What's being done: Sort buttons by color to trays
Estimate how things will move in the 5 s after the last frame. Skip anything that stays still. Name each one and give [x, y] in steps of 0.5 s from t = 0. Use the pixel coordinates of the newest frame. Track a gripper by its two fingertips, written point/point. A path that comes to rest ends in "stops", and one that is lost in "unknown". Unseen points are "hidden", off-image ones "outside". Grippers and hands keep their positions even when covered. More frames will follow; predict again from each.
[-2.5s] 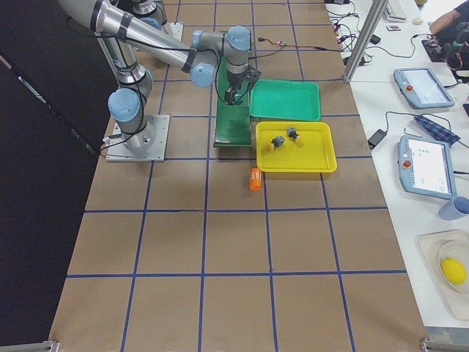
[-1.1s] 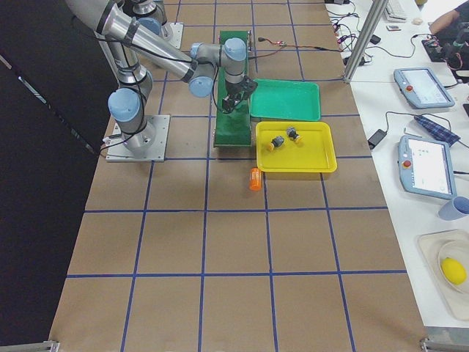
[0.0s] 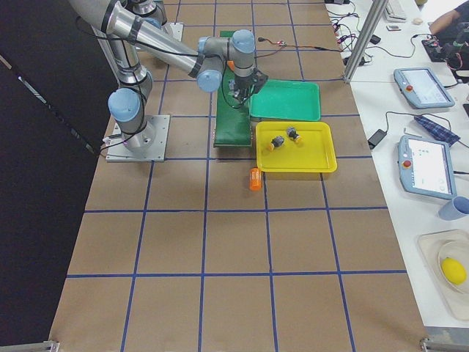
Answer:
green push button: [240, 97] [251, 102] [263, 106] [274, 111] stops
green push button: [237, 84] [237, 87] [237, 89] [237, 92] [237, 94] [237, 97] [240, 99] [245, 98] [251, 98] [264, 99] [287, 101]
orange cylinder: [232, 62] [232, 64] [232, 66] [232, 68] [232, 70] [232, 73] [232, 75] [232, 77] [232, 79] [231, 81] [231, 84]
robot's right gripper: [246, 99]/[242, 105] [274, 89]/[270, 95] [278, 83]/[269, 95] [268, 83]/[259, 96] [248, 90]/[238, 101] [240, 85]/[233, 97] [239, 92]/[235, 104] [237, 101]/[235, 107] [243, 101]/[242, 105] [269, 90]/[267, 95] [285, 79]/[283, 87]

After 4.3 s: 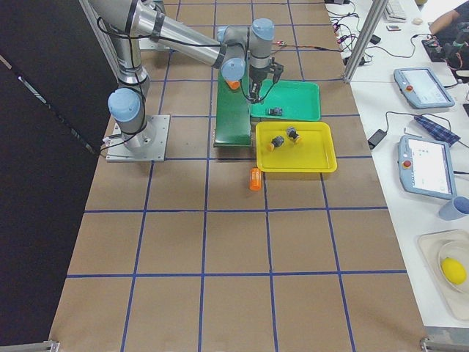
green push button: [254, 98] [276, 100] [292, 101] [295, 102] stops
orange cylinder: [232, 80] [231, 83] [231, 85] [231, 88] [231, 90] [231, 92] [231, 94] [231, 97] [231, 100] [231, 104] [231, 107]
robot's right gripper: [256, 98]/[254, 102] [281, 82]/[280, 87] [283, 75]/[280, 88] [272, 54]/[268, 69] [259, 20]/[258, 34] [254, 19]/[257, 32] [254, 23]/[258, 37] [253, 27]/[255, 40] stops

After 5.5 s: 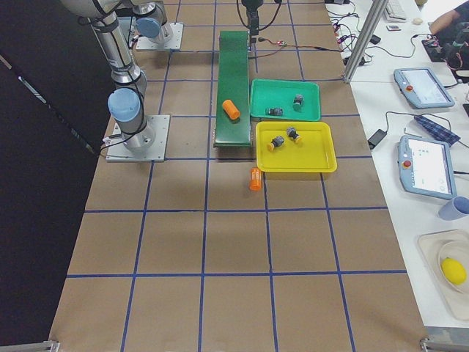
orange cylinder: [231, 109] [231, 112] [231, 115] [231, 118] [231, 121] [231, 124] [231, 127] [231, 131] [231, 134] [230, 138] [230, 142]

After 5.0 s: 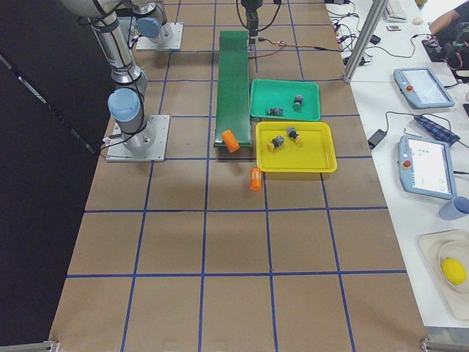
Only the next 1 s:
orange cylinder: [230, 141] [235, 157] [239, 173]

